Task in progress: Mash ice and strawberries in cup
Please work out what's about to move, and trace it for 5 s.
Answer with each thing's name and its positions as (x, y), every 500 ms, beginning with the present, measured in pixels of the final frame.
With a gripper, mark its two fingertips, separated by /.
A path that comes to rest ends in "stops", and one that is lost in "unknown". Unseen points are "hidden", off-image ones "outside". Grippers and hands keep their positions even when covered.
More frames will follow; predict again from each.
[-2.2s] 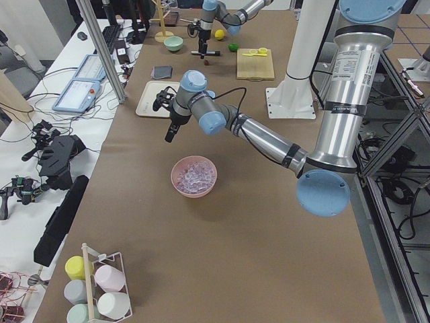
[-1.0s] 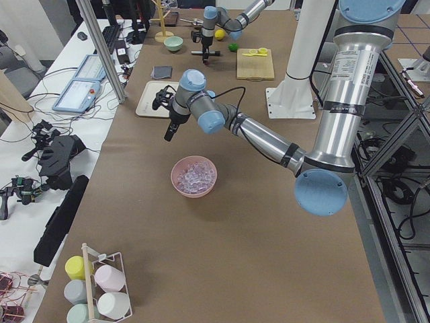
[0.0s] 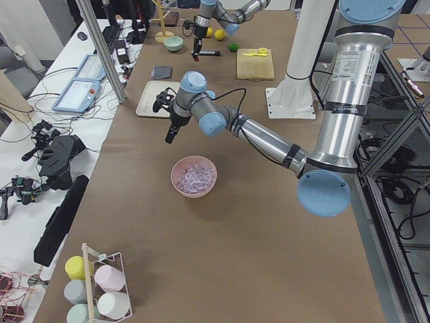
red strawberry: (196, 58) (201, 70) (207, 82) (208, 89) hidden hidden hidden hidden hidden hidden hidden
robot's right gripper: (195, 59)/(194, 58) (200, 74)/(199, 73) (206, 84)/(205, 82) (206, 89)/(205, 87) (208, 90)/(206, 87) (204, 78)/(202, 73) (194, 49)/(195, 43) (193, 47)/(194, 40) (193, 52)/(194, 45) (194, 53)/(196, 46) (197, 55)/(198, 48)

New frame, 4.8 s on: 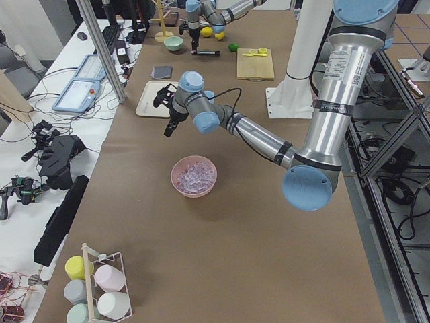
metal muddler with black tip: (206, 53) (206, 53) (205, 53) (196, 45) (187, 38) (179, 33) (186, 48) (193, 62) (199, 68) (202, 70) (204, 69)
robot's left gripper: (167, 136)/(177, 122) (167, 135)/(176, 121) (166, 133)/(176, 119) (166, 131)/(176, 117) (164, 133)/(173, 119) (153, 170)/(158, 152) (168, 220)/(165, 196) (185, 235)/(178, 210) (190, 240)/(182, 214) (192, 243)/(183, 217) (195, 244)/(186, 218)
robot's right gripper: (196, 54)/(197, 47) (198, 57)/(199, 50) (199, 56)/(200, 53) (194, 49)/(195, 47) (181, 38)/(182, 37) (170, 33)/(169, 32) (174, 48)/(172, 47) (187, 58)/(184, 58) (195, 65)/(192, 64) (198, 62)/(194, 61) (201, 62)/(197, 61)

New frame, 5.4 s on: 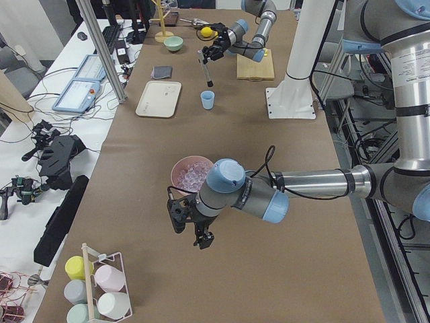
metal muddler with black tip: (205, 69) (204, 72) (204, 76) (204, 80) (205, 84) (207, 80) (208, 76) (202, 75) (199, 76) (198, 78) (198, 81)
robot's right gripper: (202, 62)/(198, 61) (201, 65)/(198, 64) (200, 69)/(197, 67) (199, 72)/(196, 71) (201, 79)/(198, 77) (204, 81)/(201, 79) (203, 70)/(200, 69) (198, 68)/(195, 66) (188, 70)/(186, 68) (188, 74)/(185, 72) (190, 80)/(188, 78)

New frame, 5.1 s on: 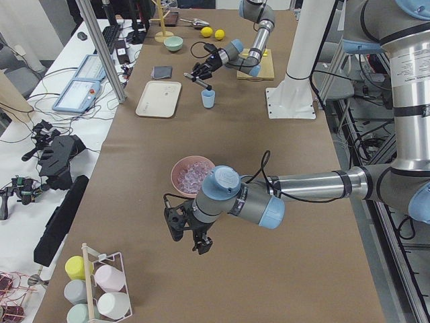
metal muddler with black tip: (198, 81) (196, 75) (196, 78) (196, 82) (197, 86) (194, 84) (191, 82) (187, 78) (176, 60) (165, 42) (171, 35)
robot's left gripper: (194, 249)/(185, 224) (194, 249)/(184, 224) (194, 249)/(184, 224) (194, 250)/(184, 225) (194, 250)/(184, 225) (193, 252)/(183, 227) (193, 252)/(183, 227) (192, 252)/(182, 227) (186, 247)/(177, 222) (174, 234)/(171, 208) (169, 223)/(171, 199)
robot's right gripper: (191, 80)/(188, 78) (189, 74)/(186, 72) (188, 75)/(186, 73) (192, 81)/(189, 78) (189, 85)/(187, 83) (189, 88)/(186, 85) (188, 89)/(185, 86) (180, 77)/(177, 74) (167, 60)/(165, 57) (151, 43)/(150, 41) (161, 37)/(160, 35)

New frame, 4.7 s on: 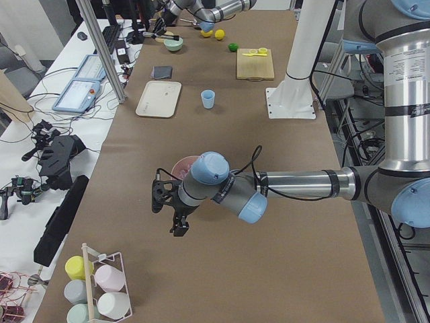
metal muddler with black tip: (161, 36) (176, 35) (189, 34) (196, 39) (201, 44) (203, 48) (204, 51) stops
robot's left gripper: (172, 231)/(172, 205) (167, 219)/(171, 195) (160, 205)/(165, 183) (158, 201)/(165, 180) (158, 201)/(164, 179) (156, 200)/(162, 179) (156, 200)/(163, 178) (156, 198)/(163, 177) (156, 201)/(163, 180) (157, 222)/(162, 199) (160, 222)/(165, 198)
robot's right gripper: (152, 39)/(151, 36) (166, 38)/(166, 36) (182, 37)/(182, 35) (189, 39)/(190, 37) (195, 48)/(195, 46) (197, 51)/(197, 49) (196, 52)/(196, 47) (192, 37)/(194, 30) (203, 10)/(204, 4) (216, 3)/outside (221, 4)/outside

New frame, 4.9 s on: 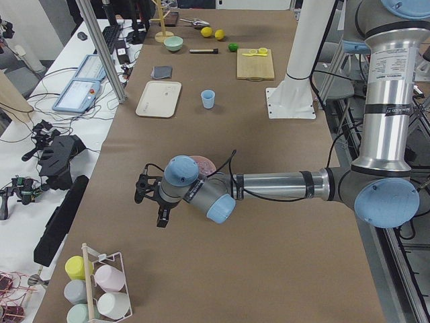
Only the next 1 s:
robot's left gripper: (160, 222)/(164, 198) (161, 218)/(167, 194) (169, 221)/(175, 197)

